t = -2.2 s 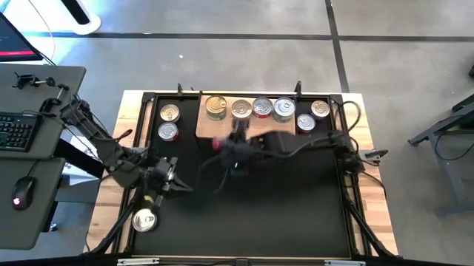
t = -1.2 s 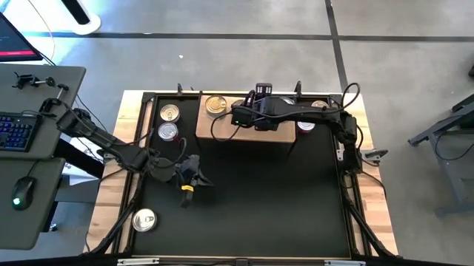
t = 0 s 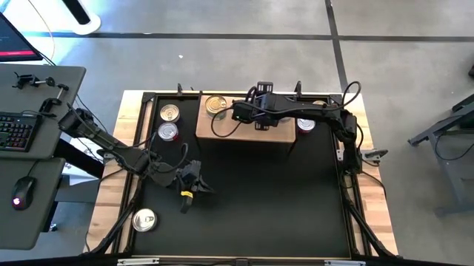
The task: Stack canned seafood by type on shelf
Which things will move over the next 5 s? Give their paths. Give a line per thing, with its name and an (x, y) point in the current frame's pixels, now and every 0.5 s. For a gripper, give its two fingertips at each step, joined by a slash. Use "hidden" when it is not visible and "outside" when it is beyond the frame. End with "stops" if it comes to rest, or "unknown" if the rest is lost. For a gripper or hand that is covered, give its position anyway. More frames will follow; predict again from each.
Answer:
large gold can: (216, 107) (216, 107) (216, 107) (216, 107) (216, 107) (216, 107) (216, 107) (216, 107) (219, 108) (222, 109) (227, 109)
left gripper: (214, 194)/(216, 191) (214, 194)/(216, 191) (210, 200)/(211, 197) (200, 165)/(201, 162) (193, 131)/(194, 129) (192, 118)/(192, 115) (193, 114)/(193, 111) (205, 110)/(206, 107) (209, 111)/(210, 108) (213, 112)/(213, 109) (205, 109)/(206, 106)
right gripper: (261, 112)/(263, 95) (261, 117)/(263, 94) (261, 118)/(264, 93) (257, 122)/(263, 96) (254, 136)/(261, 110) (256, 165)/(262, 139) (262, 190)/(275, 166) stops

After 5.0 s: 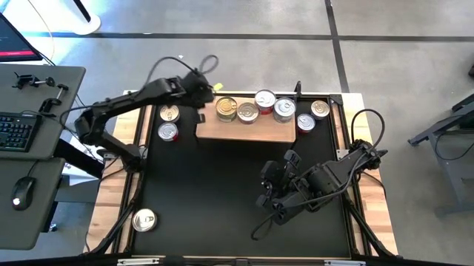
red can with silver lid: (168, 132) (168, 132) (168, 132) hidden hidden (201, 197) (219, 202) (234, 203) (244, 204) stops
left gripper: (205, 109)/(206, 106) (180, 121)/(181, 114) (173, 138)/(173, 121) (169, 142)/(170, 123) (179, 166)/(184, 148) (193, 195)/(202, 178) (216, 211)/(226, 194) (231, 212)/(239, 195) (241, 214)/(248, 195) stops
right gripper: (263, 191)/(276, 167) (260, 188)/(274, 164) (259, 188)/(273, 163) (259, 188)/(272, 163) (258, 190)/(270, 166) (257, 194)/(268, 169) (250, 211)/(249, 185) (265, 210)/(263, 186) (282, 212)/(281, 188) (263, 216)/(261, 191) (249, 216)/(247, 193)

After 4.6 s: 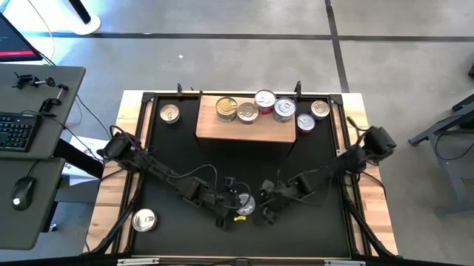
red can with silver lid: (244, 204) (244, 204) (244, 204) (238, 204) (233, 205) (233, 207) (234, 207) (236, 205) hidden hidden hidden
left gripper: (241, 214)/(248, 194) (241, 214)/(247, 194) (240, 214)/(247, 194) (235, 214)/(242, 195) (228, 215)/(236, 193) (207, 199)/(212, 183) (204, 184)/(205, 181) (204, 187)/(205, 184) (190, 174)/(191, 171) (187, 163)/(187, 161) (190, 160)/(190, 158)
right gripper: (257, 216)/(255, 192) (247, 216)/(245, 193) (242, 214)/(244, 194) (236, 213)/(241, 195) (230, 214)/(237, 196) (230, 216)/(237, 198) (231, 216)/(238, 198) (232, 213)/(238, 195) (232, 208)/(234, 190) (244, 166)/(247, 149) (264, 116)/(269, 98)

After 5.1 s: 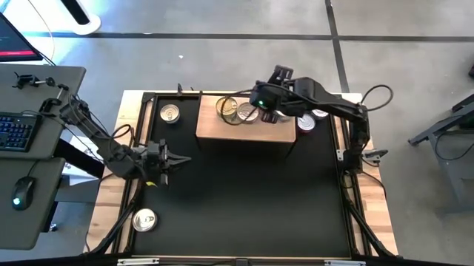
left gripper: (191, 160)/(191, 157) (198, 174)/(198, 171) (200, 177)/(200, 174) (201, 178)/(201, 175) (201, 178)/(201, 175) (201, 178)/(201, 175) (201, 178)/(201, 175) (201, 178)/(201, 175) (201, 177)/(201, 174) (204, 172)/(204, 170) (206, 161)/(206, 159)
right gripper: (268, 106)/(274, 88) (264, 103)/(267, 85) (264, 102)/(268, 84) (264, 103)/(267, 86) (264, 104)/(267, 86) (264, 104)/(267, 86) (264, 107)/(267, 85) (263, 110)/(267, 84) (258, 120)/(264, 95) (258, 162)/(257, 136) (278, 153)/(279, 128)

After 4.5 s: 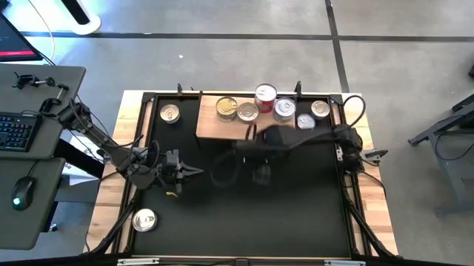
red can with silver lid: (305, 123) (305, 123) (305, 123) (305, 123) (305, 123) (306, 126) (308, 131) (309, 132) (310, 134) (313, 137) (310, 148)
left gripper: (204, 172)/(204, 170) (206, 161)/(206, 159) (207, 151)/(207, 148) (209, 147)/(209, 144) (210, 148)/(210, 145) (210, 149)/(210, 146) (210, 150)/(210, 147) (210, 151)/(210, 148) stops
right gripper: (258, 162)/(257, 136) (278, 153)/(279, 128) (298, 143)/(300, 120) (305, 136)/(308, 114) (303, 133)/(307, 112) (304, 135)/(308, 116) (307, 139)/(311, 122) (307, 140)/(312, 122) (309, 142)/(313, 125) (311, 146)/(315, 128) (310, 157)/(311, 139)

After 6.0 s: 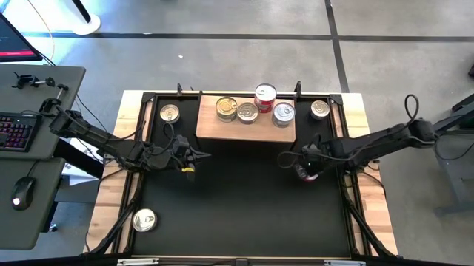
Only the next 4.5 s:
red can with silver lid: (306, 171) (288, 180) (265, 186) (242, 190) (230, 193) (231, 193) (231, 193) (230, 195) (227, 192) (230, 186)
left gripper: (212, 157)/(212, 154) (212, 156)/(212, 153) (219, 165)/(219, 162) (220, 179)/(220, 176) (208, 180)/(209, 177) (217, 190)/(219, 184) (227, 203)/(232, 185) (227, 204)/(232, 185) (225, 203)/(230, 182) (214, 198)/(218, 175)
right gripper: (308, 180)/(303, 162) (292, 189)/(285, 171) (268, 195)/(263, 177) (243, 199)/(241, 181) (232, 203)/(233, 183) (233, 205)/(237, 183) (229, 204)/(234, 184) (228, 204)/(233, 185) (227, 202)/(230, 183) (229, 196)/(232, 177)

